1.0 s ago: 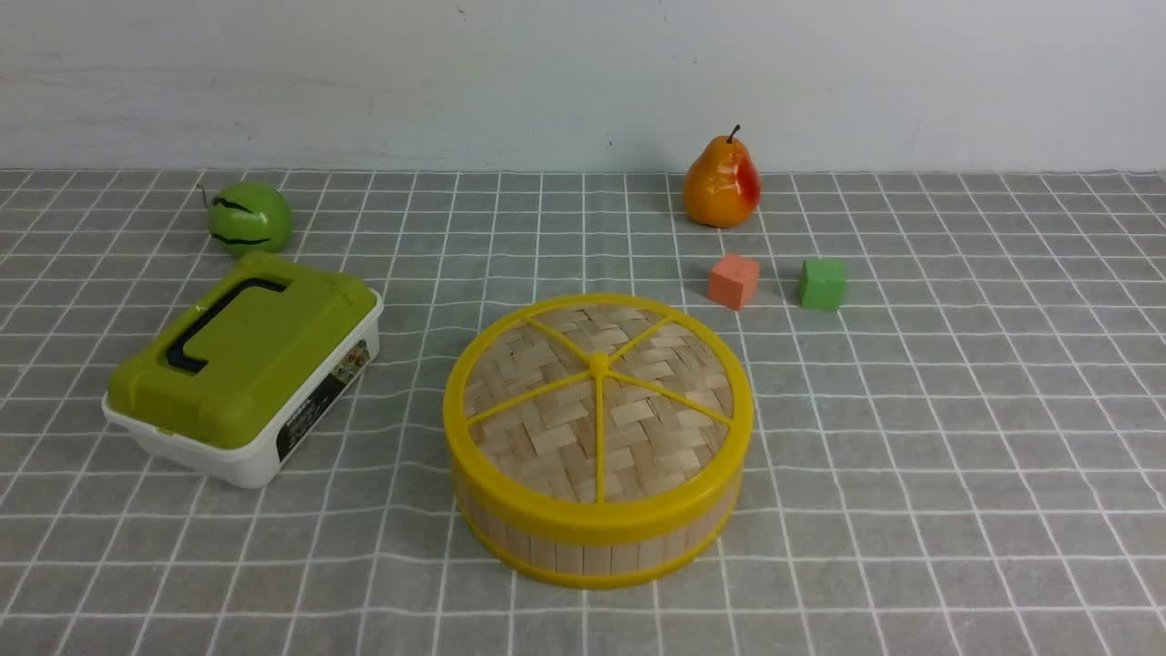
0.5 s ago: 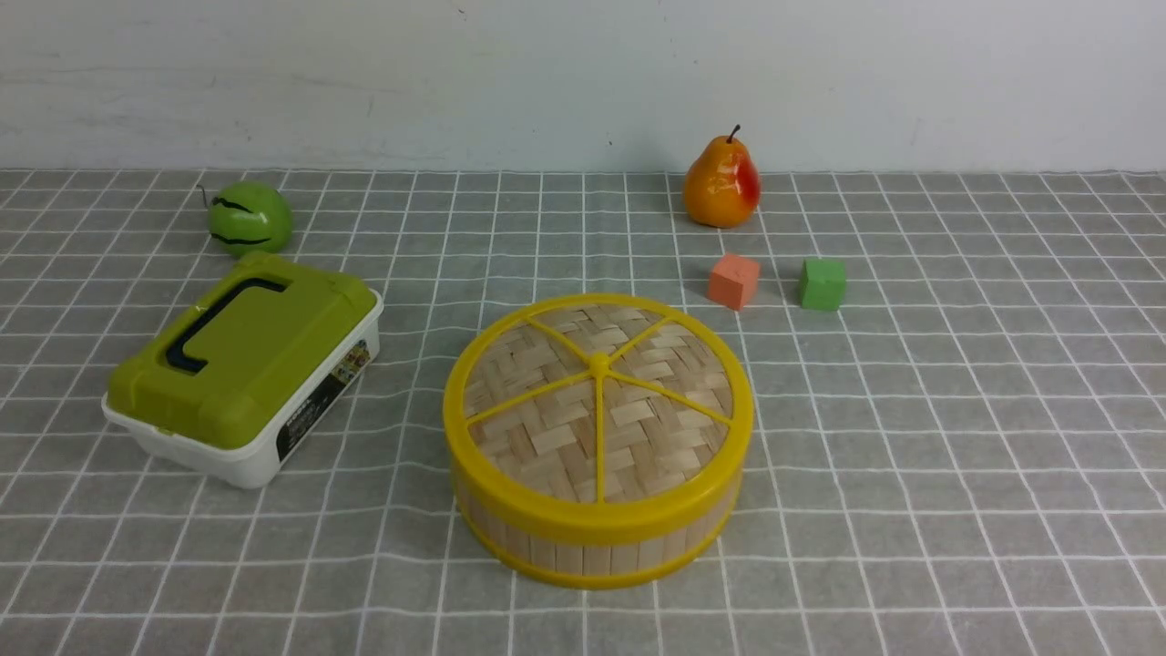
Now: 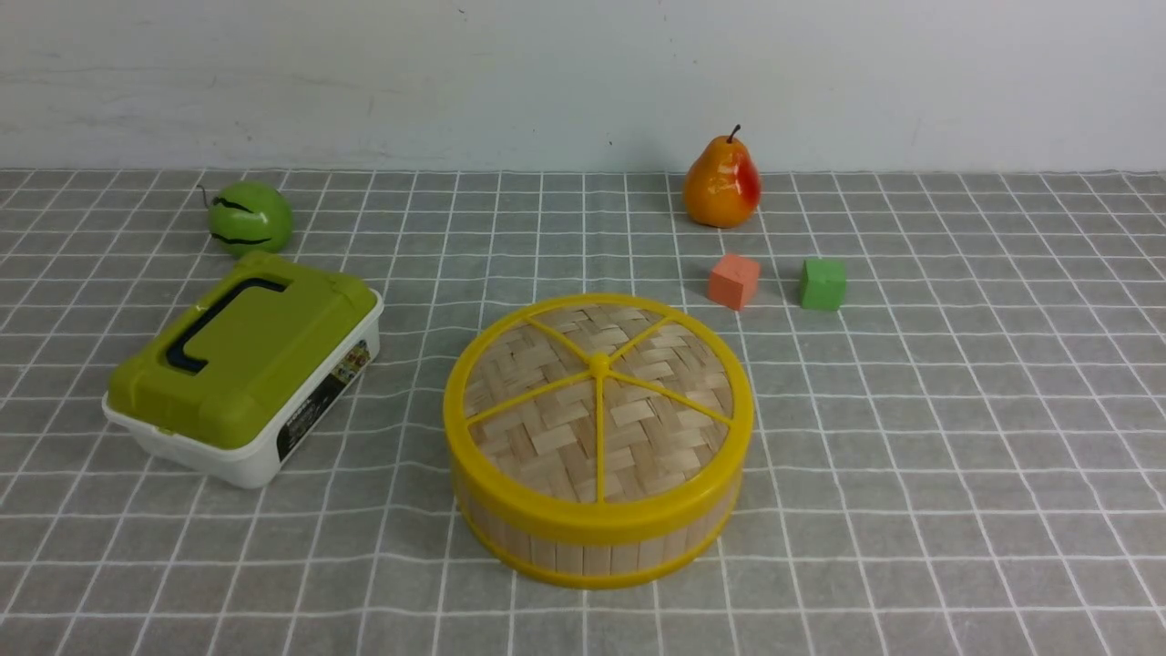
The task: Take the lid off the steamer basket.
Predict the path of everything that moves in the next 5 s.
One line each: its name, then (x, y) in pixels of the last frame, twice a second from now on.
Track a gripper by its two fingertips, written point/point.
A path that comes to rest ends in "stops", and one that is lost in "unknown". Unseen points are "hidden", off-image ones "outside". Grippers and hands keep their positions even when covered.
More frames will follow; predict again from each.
yellow-rimmed woven steamer lid: (599, 412) (599, 412) (599, 412) (599, 412) (599, 412) (599, 412) (599, 412) (599, 412) (599, 412) (599, 412) (675, 328)
robot's right gripper: outside outside outside outside outside (1107, 356)/(1108, 355) (671, 293)/(684, 286) (532, 333)/(604, 304) (565, 376)/(609, 357) (561, 381)/(599, 365) (576, 341)/(589, 335)

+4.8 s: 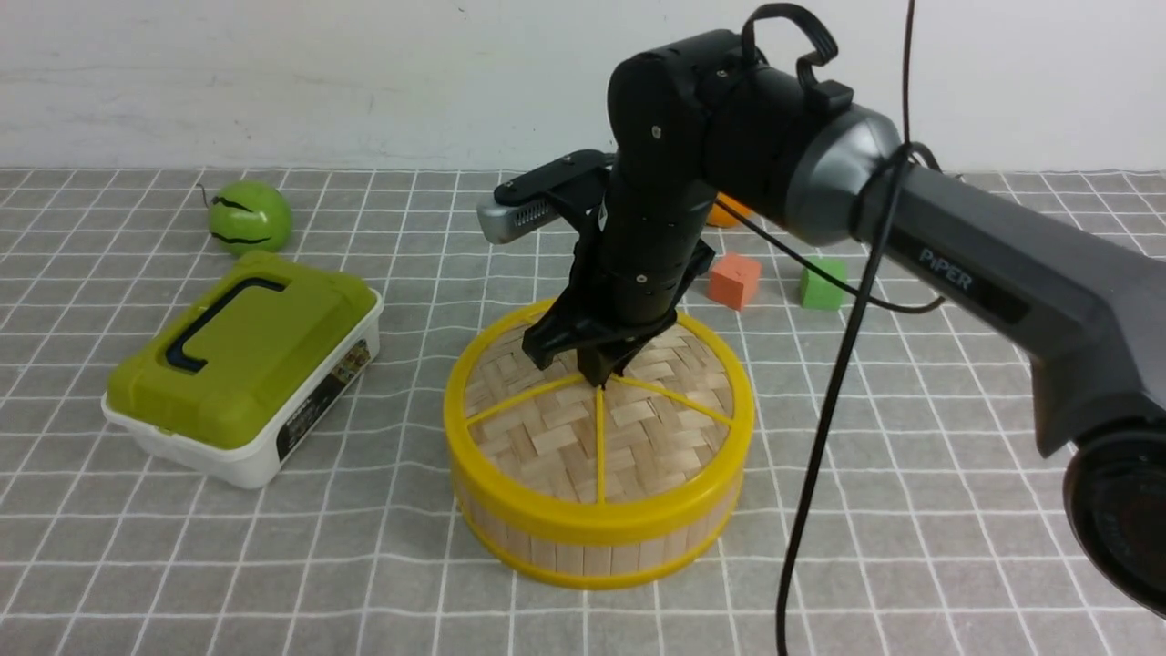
yellow-rimmed woven steamer lid: (599, 412) (788, 202) (882, 318) (938, 477) stops
robot's right gripper: (569, 365)/(581, 360) (699, 129)/(714, 122) (995, 351)/(1010, 350) (908, 424)/(936, 425) (982, 221)/(1034, 224) outside outside outside outside stops

